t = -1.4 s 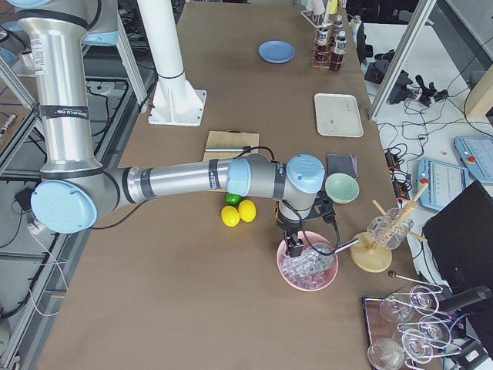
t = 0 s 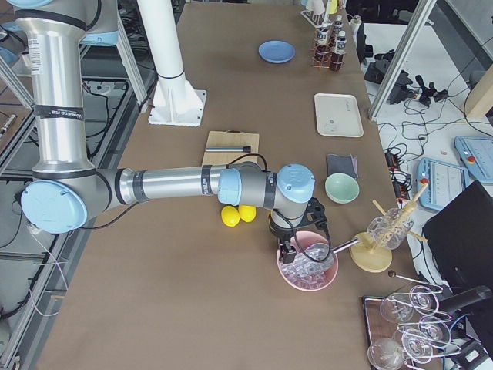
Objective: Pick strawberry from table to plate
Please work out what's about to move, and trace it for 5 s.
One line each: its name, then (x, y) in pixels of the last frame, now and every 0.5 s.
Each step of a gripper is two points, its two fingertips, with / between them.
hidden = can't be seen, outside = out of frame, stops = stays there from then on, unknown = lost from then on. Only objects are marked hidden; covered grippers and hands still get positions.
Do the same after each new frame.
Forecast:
left gripper: outside outside outside outside outside outside outside outside outside (276, 28)/(276, 25) (279, 37)/(279, 35)
right gripper: (288, 262)/(285, 257) (289, 261)/(286, 256) (291, 261)/(288, 255) (292, 260)/(289, 254) (291, 260)/(288, 255) (291, 260)/(288, 255) (290, 260)/(287, 254) (291, 257)/(288, 252) (291, 253)/(288, 249) stops

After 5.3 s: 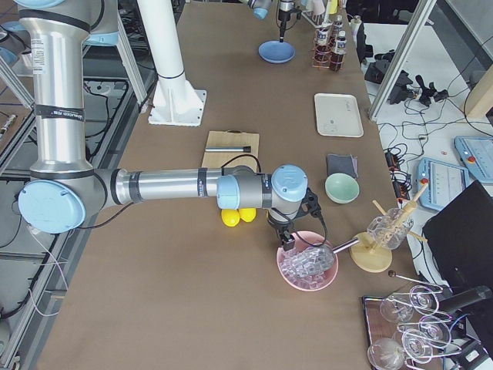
blue plate: (277, 52) (277, 52) (278, 52) (280, 55) (282, 60) (284, 66) (277, 81) (270, 96) (270, 99) stops
red strawberry: hidden hidden hidden hidden hidden (287, 173) (287, 173) (287, 173) (287, 171) (287, 168) (286, 142)
left gripper: (281, 43)/(281, 41) (281, 44)/(281, 42) (281, 44)/(281, 43) (281, 47)/(281, 45) (281, 51)/(281, 49) (281, 55)/(281, 53) (275, 69)/(275, 67) (268, 83)/(268, 81) (268, 84)/(266, 81) (269, 85)/(265, 80) (276, 69)/(272, 66)
right gripper: (289, 250)/(286, 244) (289, 249)/(286, 244) (289, 248)/(286, 243) (291, 234)/(288, 229) (294, 210)/(292, 205) (297, 187)/(296, 182) (297, 183)/(295, 178) (296, 178)/(294, 174) (293, 175)/(291, 170) (291, 172)/(288, 167) (288, 145)/(287, 140)

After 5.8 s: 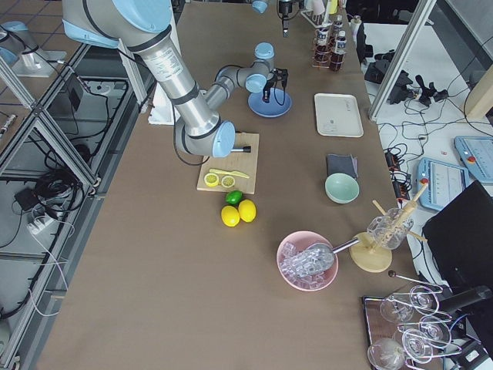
left gripper: (286, 37)/(284, 34) (284, 36)/(283, 33) (283, 34)/(282, 31) (286, 22)/(285, 19) (289, 9)/(288, 7) outside outside outside outside outside outside
right gripper: (267, 103)/(266, 99) (267, 104)/(266, 99) (268, 105)/(267, 101) (282, 112)/(282, 107) (296, 118)/(296, 114) (314, 160)/(314, 154) (316, 207)/(314, 202) (316, 256)/(311, 250) (313, 260)/(308, 255) (309, 261)/(305, 256) (306, 262)/(302, 257)

